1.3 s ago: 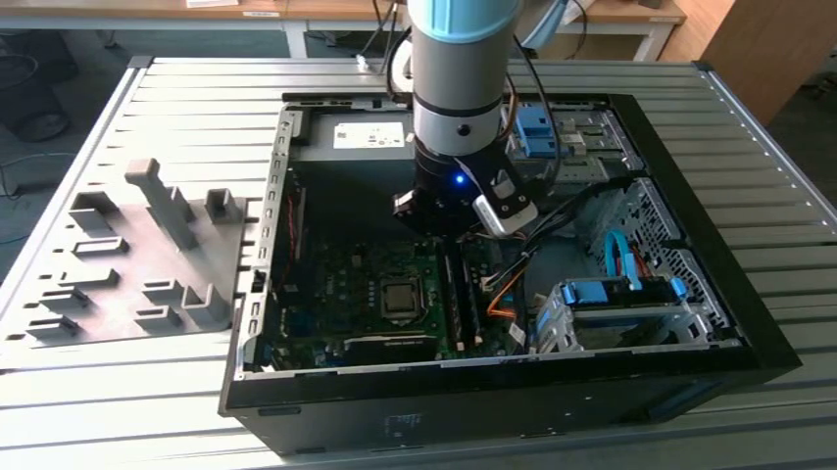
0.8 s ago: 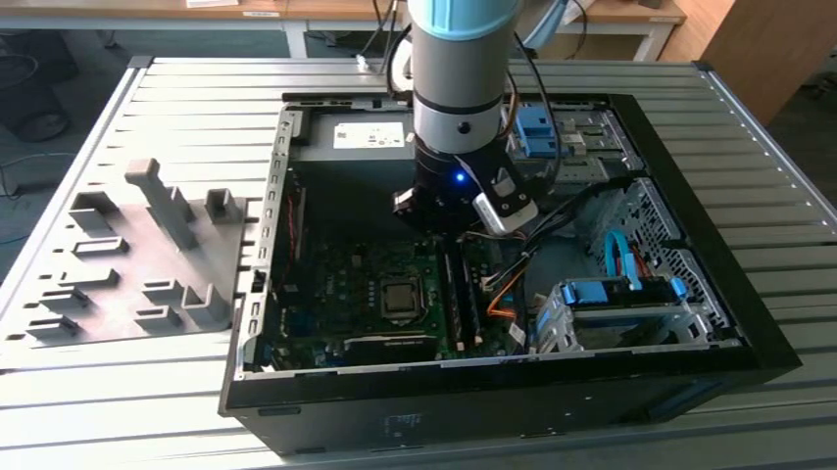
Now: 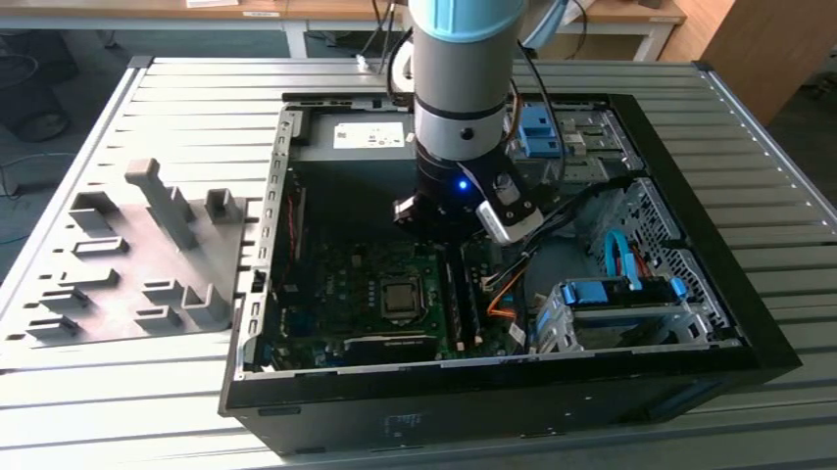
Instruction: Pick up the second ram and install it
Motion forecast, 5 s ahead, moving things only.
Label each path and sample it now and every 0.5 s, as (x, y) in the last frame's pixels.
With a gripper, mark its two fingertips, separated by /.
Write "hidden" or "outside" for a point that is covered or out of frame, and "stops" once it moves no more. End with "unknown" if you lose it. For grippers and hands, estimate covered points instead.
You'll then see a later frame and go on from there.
gripper: (454, 260)/(454, 260) (457, 277)/(457, 277) (459, 295)/(459, 295) (460, 300)/(460, 300) (460, 301)/(459, 301) (459, 302)/(459, 302) (460, 298)/(460, 298) (460, 292)/(460, 292) (458, 282)/(458, 282) (459, 275)/(459, 275) (461, 264)/(461, 264)

